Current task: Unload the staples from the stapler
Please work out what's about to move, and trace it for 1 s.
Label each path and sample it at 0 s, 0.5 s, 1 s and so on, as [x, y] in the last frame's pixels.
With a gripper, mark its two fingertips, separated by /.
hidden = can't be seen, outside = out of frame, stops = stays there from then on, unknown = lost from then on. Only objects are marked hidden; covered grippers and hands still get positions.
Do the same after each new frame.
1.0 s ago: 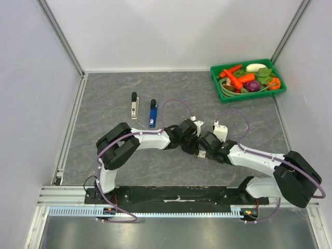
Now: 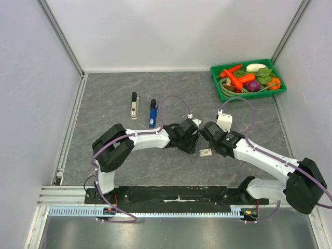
robot's left gripper: [189, 149]/[194, 152] [179, 130]/[190, 135] [155, 118]/[172, 125]
robot's right gripper: [213, 142]/[220, 144] [205, 125]/[224, 127] [202, 113]/[221, 113]

